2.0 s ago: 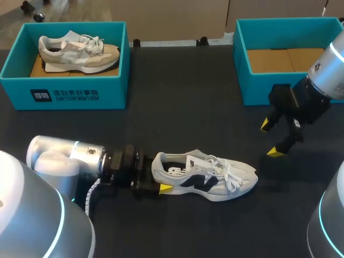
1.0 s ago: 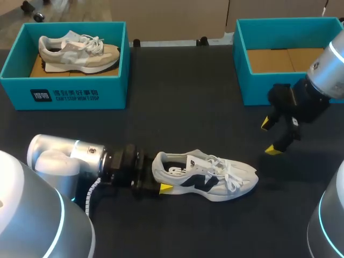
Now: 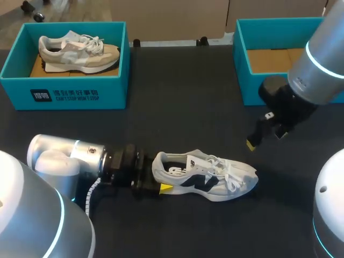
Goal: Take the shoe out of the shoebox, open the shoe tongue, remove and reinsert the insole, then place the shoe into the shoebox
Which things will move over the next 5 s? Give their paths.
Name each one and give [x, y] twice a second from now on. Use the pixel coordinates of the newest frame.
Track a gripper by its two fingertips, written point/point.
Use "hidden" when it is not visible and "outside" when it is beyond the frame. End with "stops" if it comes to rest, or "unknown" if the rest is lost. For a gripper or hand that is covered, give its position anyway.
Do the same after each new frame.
robot's right gripper: [251, 148]/[276, 137] [223, 148]/[255, 147] [210, 147]/[242, 145] [197, 159]/[229, 152] [192, 160]/[223, 154] [183, 161]/[212, 155] [186, 165]/[215, 158] [187, 172]/[215, 164] [192, 172]/[220, 164] [201, 167]/[231, 162] [202, 165]/[231, 164]

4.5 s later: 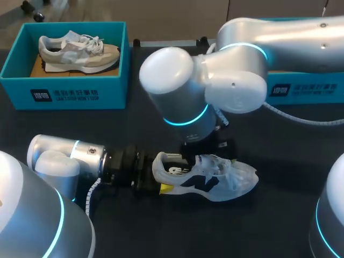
robot's right gripper: [201, 167]/[231, 162] [202, 165]/[231, 164] [205, 165]/[220, 164] [207, 165]/[219, 164] [213, 164]/[214, 164] [228, 163]/[229, 163] [242, 167]/[243, 168] [248, 172]/[248, 172] [248, 168]/[255, 171] [241, 151]/[261, 151] [229, 153]/[242, 143]

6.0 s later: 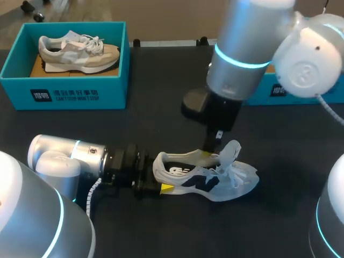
robot's right gripper: [204, 158]/[204, 158] [186, 166]/[186, 166] [177, 166]/[177, 166] [175, 169]/[175, 169] [181, 168]/[181, 168] [188, 168]/[188, 168] [196, 167]/[196, 167] [205, 166]/[205, 166] [203, 173]/[203, 167] [201, 175]/[202, 167] [201, 175]/[203, 167]

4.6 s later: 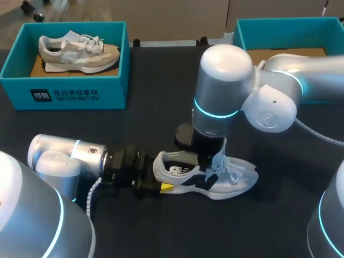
black insole: [204, 175] [204, 176] [204, 177] [204, 177] [204, 177] [202, 176] [200, 174] [198, 172] stops
robot's right gripper: [201, 174]/[202, 166] [200, 177]/[202, 168] [201, 183]/[201, 181] [199, 183]/[199, 182] [202, 178]/[202, 178] [206, 173]/[206, 173] [206, 171]/[206, 171] [193, 171]/[191, 164] [197, 175]/[196, 151] [195, 171]/[194, 159] [187, 171]/[186, 160]

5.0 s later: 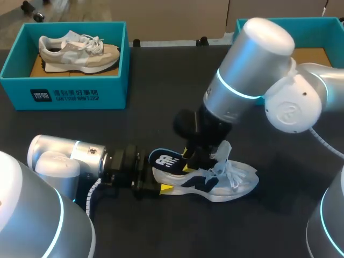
robot's right gripper: [187, 171]/[186, 160] [184, 165]/[184, 165] [189, 166]/[189, 156] [188, 163]/[187, 152] [184, 165]/[182, 154] [184, 164]/[182, 153] [183, 163]/[180, 152] [183, 164]/[181, 156] [182, 167]/[181, 160] [182, 168]/[181, 164] [178, 164]/[178, 164]

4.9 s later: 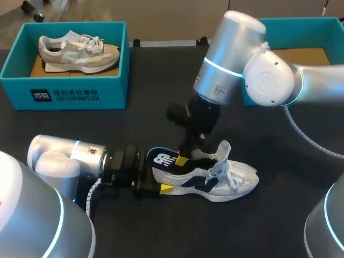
black insole: [195, 169] [193, 169] [193, 169] [193, 169] [191, 167] [183, 160] [174, 150] [174, 134] [180, 120] [189, 106] [201, 100]
robot's right gripper: [179, 165]/[179, 164] [178, 166]/[178, 162] [181, 168]/[180, 163] [178, 169]/[178, 164] [173, 165]/[173, 165] [170, 158]/[170, 158] [149, 140]/[150, 139] [154, 121]/[155, 121] [154, 108]/[154, 108] [175, 96]/[176, 95] [190, 88]/[190, 88]

